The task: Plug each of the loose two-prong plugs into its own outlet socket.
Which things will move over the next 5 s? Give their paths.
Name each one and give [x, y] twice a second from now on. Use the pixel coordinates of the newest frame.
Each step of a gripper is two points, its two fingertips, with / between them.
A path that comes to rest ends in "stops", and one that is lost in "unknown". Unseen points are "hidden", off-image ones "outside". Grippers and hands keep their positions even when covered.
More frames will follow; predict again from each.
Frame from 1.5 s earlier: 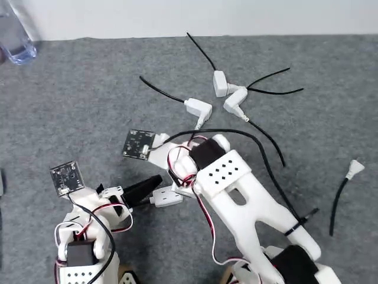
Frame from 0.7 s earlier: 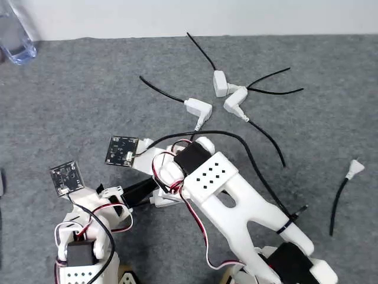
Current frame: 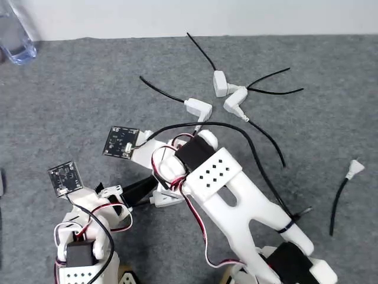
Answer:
right gripper: [174, 184]/[176, 191] [176, 182]/[179, 189] [179, 180]/[182, 187] [182, 177]/[184, 185] [211, 169]/[213, 176] [241, 160]/[241, 167] [239, 188]/[240, 196] [235, 190]/[236, 197] [229, 189]/[231, 197] [223, 191]/[225, 198] [216, 192]/[219, 199]

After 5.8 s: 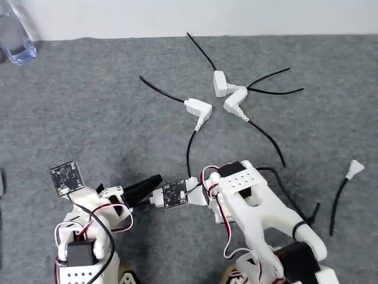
right gripper: [211, 195]/[213, 202] [210, 195]/[212, 202] [211, 191]/[212, 199] [210, 188]/[211, 195] [210, 188]/[211, 196] [210, 189]/[211, 196] [206, 188]/[207, 195] [200, 186]/[201, 193] [193, 186]/[194, 193] [182, 189]/[184, 196] [178, 188]/[179, 195]

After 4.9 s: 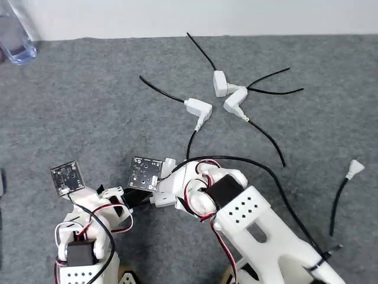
left gripper: [160, 176]/[162, 180] [159, 176]/[161, 179] [162, 178]/[164, 182] [162, 178]/[164, 182] [162, 178]/[164, 182] [163, 178]/[165, 182] [163, 178]/[165, 182] [130, 180]/[132, 183] [106, 188]/[109, 191] [101, 195]/[104, 199] [102, 196]/[105, 200]
right gripper: [179, 189]/[180, 196] [175, 186]/[177, 193] [175, 186]/[177, 193] [176, 186]/[177, 193] [176, 186]/[177, 193] [176, 184]/[177, 191] [181, 180]/[182, 188] [183, 178]/[185, 185] [181, 174]/[184, 181] [181, 177]/[184, 184] [181, 185]/[185, 192]

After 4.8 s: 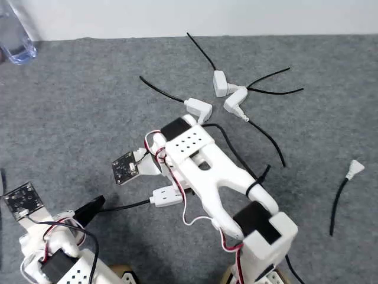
white outlet socket: [166, 196] [164, 197] [162, 200] [159, 205] [159, 205] [158, 204] [158, 205] [158, 205] [160, 205] [164, 201] hidden
right gripper: [182, 184]/[186, 191] [180, 186]/[183, 193] [176, 190]/[179, 197] [170, 198]/[174, 205] [169, 198]/[173, 205] [168, 197]/[173, 207] [168, 197]/[173, 210] [167, 196]/[173, 212] [167, 193]/[173, 212] [171, 189]/[178, 208] [182, 162]/[185, 180]

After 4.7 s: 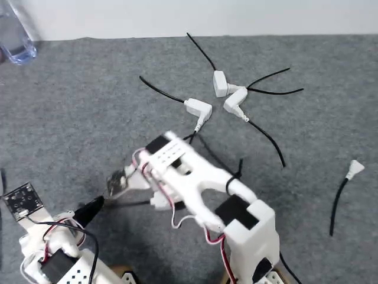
white outlet socket: [166, 200] hidden hidden hidden hidden hidden hidden [210, 101] stops
left gripper: [102, 196]/[105, 200] [102, 196]/[105, 200] [102, 196]/[105, 200] [102, 196]/[105, 200] [102, 196]/[105, 200] [102, 196]/[105, 200] [103, 196]/[106, 200] [108, 196]/[110, 199] [110, 196]/[112, 199] [112, 200]/[113, 204] [63, 172]/[67, 175]
right gripper: [173, 188]/[180, 206] [188, 145]/[189, 163] [202, 102]/[199, 119] [215, 70]/[208, 85] [219, 77]/[211, 92] [222, 84]/[214, 98] [228, 98]/[220, 109] [242, 136]/[239, 140] [253, 162]/[255, 164] stops

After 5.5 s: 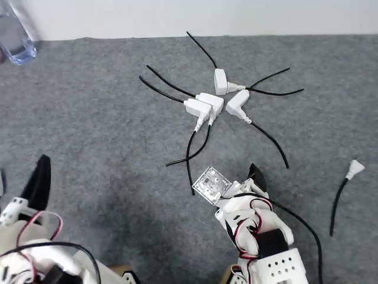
white outlet socket: [1, 185] [1, 185] [1, 185] [1, 185] [1, 185] [1, 185] [0, 178] [0, 167] [0, 161] hidden hidden
left gripper: [44, 156]/[48, 157] [2, 122]/[4, 126] [14, 139]/[17, 142] [20, 170]/[22, 173] [12, 175]/[21, 176] [3, 181]/[19, 180] [0, 179]/[17, 179] [0, 170]/[15, 175] [21, 171]/[34, 178] [73, 185]/[84, 192] [126, 199]/[134, 206]
right gripper: [252, 164]/[254, 166] [251, 163]/[253, 165] [250, 164]/[252, 166] [249, 163]/[251, 165] [249, 163]/[251, 165] [249, 163]/[251, 165] [249, 163]/[251, 165] [250, 163]/[251, 165] [255, 162]/[257, 164] [268, 159]/[270, 161] [281, 156]/[284, 158]

